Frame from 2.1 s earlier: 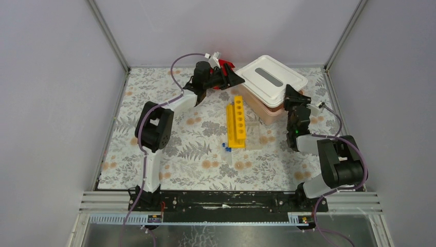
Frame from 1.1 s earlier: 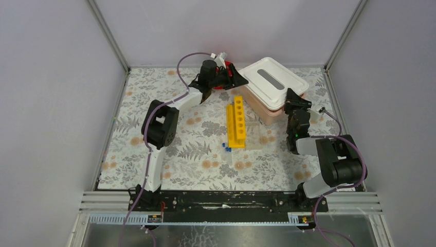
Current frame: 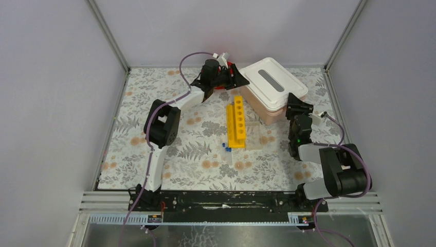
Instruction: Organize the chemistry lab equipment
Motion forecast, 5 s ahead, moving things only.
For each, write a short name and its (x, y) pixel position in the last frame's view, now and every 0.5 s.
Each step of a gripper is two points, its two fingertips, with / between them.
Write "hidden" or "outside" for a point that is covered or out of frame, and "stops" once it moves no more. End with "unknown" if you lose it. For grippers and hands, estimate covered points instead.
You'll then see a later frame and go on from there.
robot's right gripper: (291, 93)/(290, 98) (292, 96)/(292, 101) (294, 100)/(294, 105) (294, 98)/(296, 104) (295, 87)/(298, 93) (289, 89)/(293, 96) (288, 88)/(296, 100) (288, 92)/(296, 104) stops

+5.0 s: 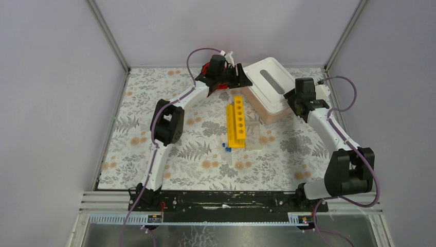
white box lid: (274, 85) (275, 85) (275, 85) (274, 86) (269, 85) (266, 81) (259, 77) (258, 72) (258, 68) stops
pink plastic box: (272, 95) (273, 96) (274, 96) (273, 96) (268, 96) (265, 91) (258, 87) (256, 82) (257, 79) stops
robot's left gripper: (242, 82)/(249, 81) (243, 82)/(250, 81) (243, 82)/(250, 80) (241, 82)/(249, 80) (228, 81)/(236, 78) (220, 76)/(228, 73) (220, 75)/(228, 71) (223, 74)/(230, 71) (226, 74)/(232, 71) stops
robot's right gripper: (288, 97)/(295, 106) (289, 101)/(294, 110) (288, 102)/(292, 110) (288, 103)/(290, 108) (287, 101)/(291, 105) (286, 90)/(291, 94) (282, 84)/(286, 87) (282, 76)/(286, 78) (282, 69)/(286, 71) (282, 65)/(288, 68) (283, 64)/(291, 68)

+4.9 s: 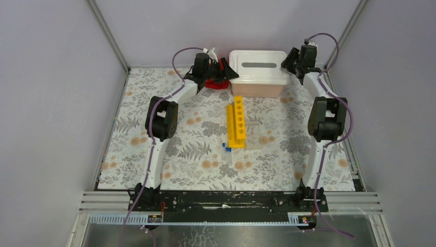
robot's left gripper: (228, 75)/(235, 72) (226, 75)/(234, 71) (222, 67)/(230, 64) (200, 83)/(214, 81) (199, 108)/(210, 108) (210, 128)/(220, 125) (210, 135)/(221, 134) (213, 138)/(218, 138) stops
robot's right gripper: (283, 64)/(290, 68) (283, 64)/(293, 69) (290, 58)/(300, 63) (288, 66)/(298, 71) (282, 86)/(294, 89) (282, 94)/(293, 96) (282, 105)/(294, 108) (283, 108)/(294, 111) stops

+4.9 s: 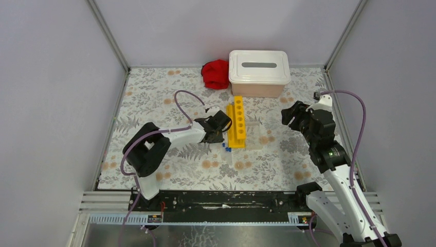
clear glass test tube: (221, 141) (221, 141) (219, 142) (214, 133) (215, 114) (225, 100) (236, 98) (243, 100) (245, 101) stops
robot's left gripper: (215, 139)/(219, 138) (216, 139)/(218, 139) (214, 139)/(214, 139) (210, 125)/(210, 125) (212, 106)/(212, 106) (225, 94)/(225, 94) (235, 93)/(235, 93) (243, 96)/(243, 96) (247, 97)/(247, 97) (248, 98)/(248, 98) (244, 97)/(248, 99)
robot's right gripper: (283, 110)/(294, 113) (283, 111)/(294, 114) (282, 112)/(294, 115) (282, 112)/(293, 115) (277, 111)/(288, 113) (278, 107)/(289, 109) (268, 102)/(279, 103) (246, 95)/(255, 93) (240, 96)/(251, 94) (246, 94)/(250, 93) (247, 95)/(248, 95)

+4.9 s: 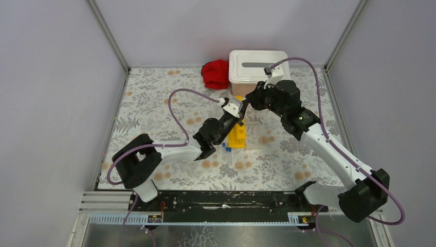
clear glass test tube: (247, 102) (245, 96) (244, 94) (243, 94) (242, 95) (239, 99) (237, 104) stops
robot's left gripper: (246, 98)/(247, 98) (228, 95)/(244, 101) (208, 108)/(226, 109) (203, 119)/(221, 119) (203, 121)/(220, 121) (204, 123)/(221, 123) (203, 124)/(220, 124) (204, 125)/(220, 125) (204, 126)/(221, 126) (206, 123)/(224, 122) (210, 123)/(224, 122)
robot's right gripper: (247, 96)/(248, 95) (245, 91)/(246, 90) (242, 90)/(243, 90) (243, 85)/(244, 84) (242, 88)/(243, 88) (239, 95)/(240, 95) (238, 97)/(238, 97) (238, 100)/(238, 100) (236, 101)/(241, 99) (236, 101)/(244, 98) (238, 94)/(248, 91)

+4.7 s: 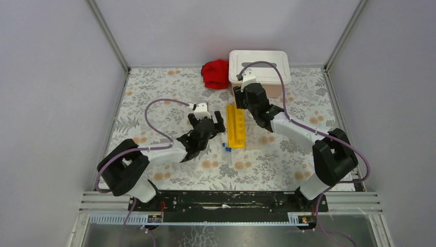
clear glass test tube: (224, 139) (224, 139) (224, 139) (224, 139) (221, 139) (214, 139) (211, 137) (222, 130) (228, 129) stops
robot's left gripper: (205, 120)/(222, 118) (211, 127)/(224, 125) (214, 129)/(223, 128) (216, 133)/(223, 133) (219, 133)/(221, 133) (213, 136)/(213, 136) (212, 122)/(212, 122) (225, 125)/(225, 125) (231, 126)/(231, 126) stops
robot's right gripper: (237, 97)/(246, 94) (238, 93)/(248, 91) (239, 93)/(249, 90) (240, 92)/(250, 90) (242, 93)/(252, 91) (244, 92)/(254, 89) (241, 97)/(252, 94) (234, 117)/(244, 114) (229, 122)/(238, 119) (230, 122)/(235, 121) (230, 121)/(231, 121)

